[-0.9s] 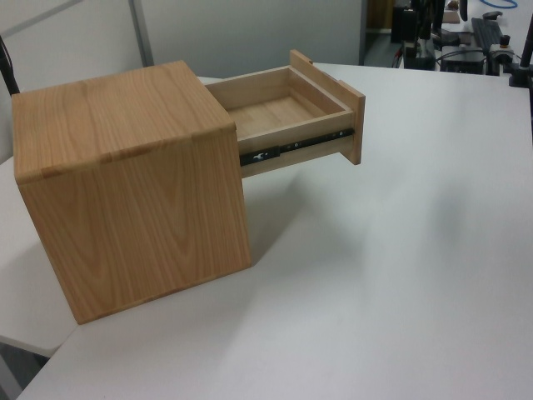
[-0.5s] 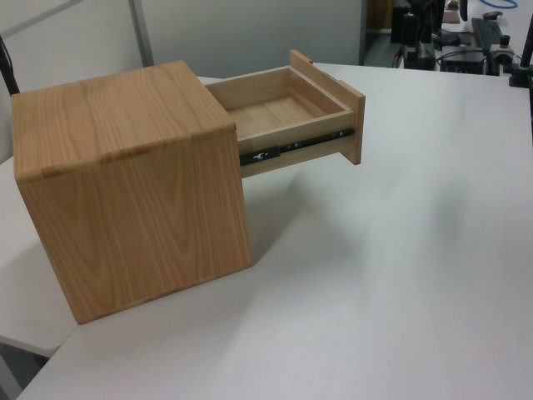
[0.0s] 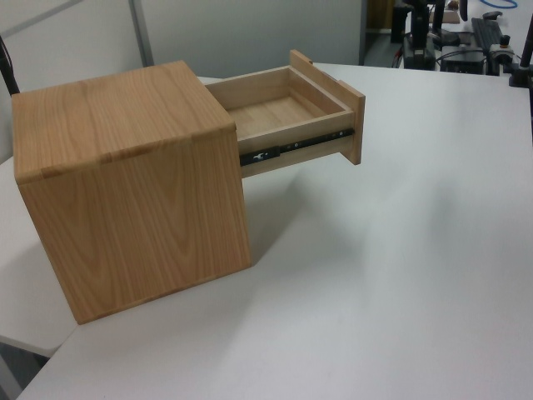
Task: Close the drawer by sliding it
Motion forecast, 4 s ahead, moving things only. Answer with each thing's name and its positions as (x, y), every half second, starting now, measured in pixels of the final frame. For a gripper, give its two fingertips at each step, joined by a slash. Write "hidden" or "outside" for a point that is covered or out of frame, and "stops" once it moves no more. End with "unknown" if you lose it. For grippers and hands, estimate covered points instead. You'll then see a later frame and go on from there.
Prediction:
wooden drawer with black handle: (277, 118) (277, 118) (272, 119) (251, 124) (217, 132) (186, 139) (163, 145) (157, 147) (157, 147)
gripper: (419, 47)/(418, 64) (413, 72)/(415, 73) (372, 83)/(372, 83) (328, 101)/(328, 101) (291, 114)/(291, 114) (259, 135)/(259, 135) (235, 141)/(235, 141) (235, 129)/(235, 129) (330, 93)/(331, 95)

